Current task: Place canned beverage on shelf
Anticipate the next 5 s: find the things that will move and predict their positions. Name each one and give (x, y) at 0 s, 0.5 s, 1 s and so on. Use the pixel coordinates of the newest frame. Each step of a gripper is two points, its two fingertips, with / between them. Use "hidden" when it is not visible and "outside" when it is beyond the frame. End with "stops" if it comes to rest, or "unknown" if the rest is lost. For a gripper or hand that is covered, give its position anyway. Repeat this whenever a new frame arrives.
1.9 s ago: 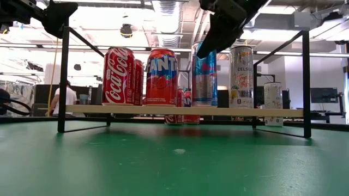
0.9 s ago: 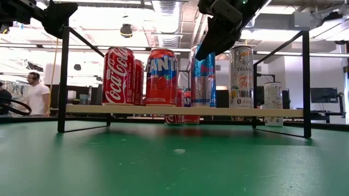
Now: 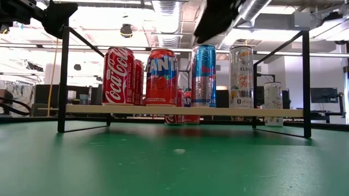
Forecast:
white Celsius can: (273, 104) (273, 104) (273, 104) (273, 104) (273, 104) (273, 104) (273, 104) (266, 90) (248, 48) (229, 7) (239, 28)
robot's left gripper: (77, 4)/outside (77, 4)/outside (77, 3)/outside (77, 5)/outside (79, 6)/outside (79, 9)/outside stops
robot's right gripper: (194, 40)/(198, 46) outside/(213, 12) (258, 18)/(255, 19) (260, 25)/(273, 27) (261, 62)/(280, 61) (261, 83)/(279, 80) (262, 97)/(280, 95) (263, 88)/(276, 88) (257, 32)/(267, 39) outside (241, 0)/(248, 17)

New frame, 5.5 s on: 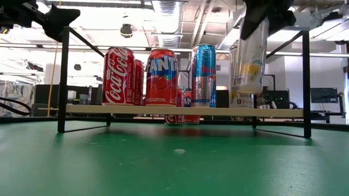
white Celsius can: (251, 54) (255, 71) (253, 71) (252, 71) (251, 71) (251, 72) (251, 72) (250, 72) stops
robot's right gripper: (241, 39)/(252, 47) (244, 60)/(260, 63) (242, 62)/(260, 65) (236, 37)/(253, 45) (243, 37)/(257, 43) (246, 40)/(259, 45) (245, 46)/(256, 49) (243, 45)/(259, 50) (240, 49)/(257, 53) (239, 49)/(259, 54) (236, 17)/(252, 28)

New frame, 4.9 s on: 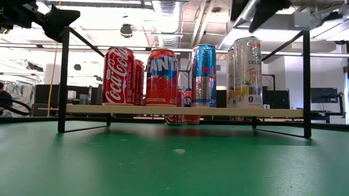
robot's left gripper: (80, 11)/outside (80, 12)/outside (80, 12)/outside (80, 13)/outside (79, 13)/outside (79, 17)/outside (89, 8)/outside (138, 31)/(142, 24) (166, 64)/(173, 56) (168, 77)/(175, 71) (170, 83)/(178, 78)
robot's right gripper: (233, 27)/(252, 36) (254, 8)/(255, 17) (248, 42)/(248, 42) (243, 54)/(243, 54) (240, 15)/(240, 16) (185, 6)/(185, 7) (190, 38)/(190, 38) (228, 26)/(228, 27) (244, 36)/(244, 37) stops

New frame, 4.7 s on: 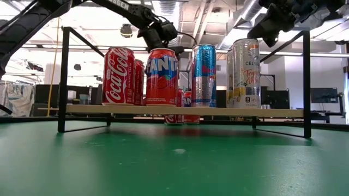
red Coca-Cola can: (174, 106) (174, 106) (174, 106) (174, 106) (174, 106) (174, 106) (177, 95) (178, 54) (158, 22) (119, 32) (113, 57)
robot's left gripper: (168, 82)/(177, 77) (170, 83)/(180, 76) (172, 83)/(184, 76) (170, 88)/(181, 84) (168, 95)/(179, 91) (169, 97)/(179, 94) (171, 95)/(179, 92) (178, 56)/(184, 49) outside (132, 15)/outside (121, 42)/(111, 26)
robot's right gripper: (247, 36)/(247, 37) (246, 36)/(245, 37) (243, 44)/(243, 45) (250, 30)/(249, 31) (260, 17)/(259, 19) (260, 17)/(259, 19) (260, 18)/(259, 20) (261, 20)/(260, 22) stops

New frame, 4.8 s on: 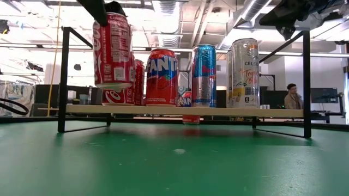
red Coca-Cola can: (113, 52) (113, 65) (114, 68) stops
robot's left gripper: (123, 39)/(112, 24) (121, 54)/(112, 43) (120, 58)/(112, 49) (119, 62)/(110, 51) (117, 64)/(107, 53) (139, 28)/(130, 12) (112, 30)/(105, 17) (84, 45)/(78, 37) (79, 70)/(79, 70) (94, 80)/(94, 80) (97, 82)/(97, 82)
robot's right gripper: (259, 22)/(259, 24) (259, 28)/(259, 30) (259, 28)/(259, 30) (259, 28)/(259, 30) (259, 28)/(259, 30) (257, 20)/(256, 22) outside outside outside outside outside

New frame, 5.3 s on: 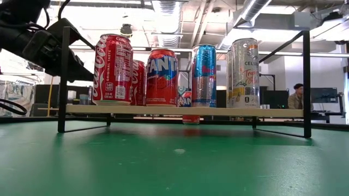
robot's left gripper: (100, 78)/(100, 78) (105, 76)/(105, 76) (109, 75)/(109, 75) (108, 75)/(108, 75) (100, 66)/(100, 66) (98, 66)/(98, 66) (98, 67)/(98, 67) (96, 70)/(96, 70) (98, 55)/(98, 55) (93, 47)/(93, 47) (92, 47)/(92, 47)
robot's right gripper: outside outside outside outside (117, 28)/(117, 28) (126, 44)/(126, 44) (121, 41)/(122, 41) outside/(138, 0) (184, 44)/(184, 45) (182, 68)/(187, 71) (183, 76)/(195, 81)

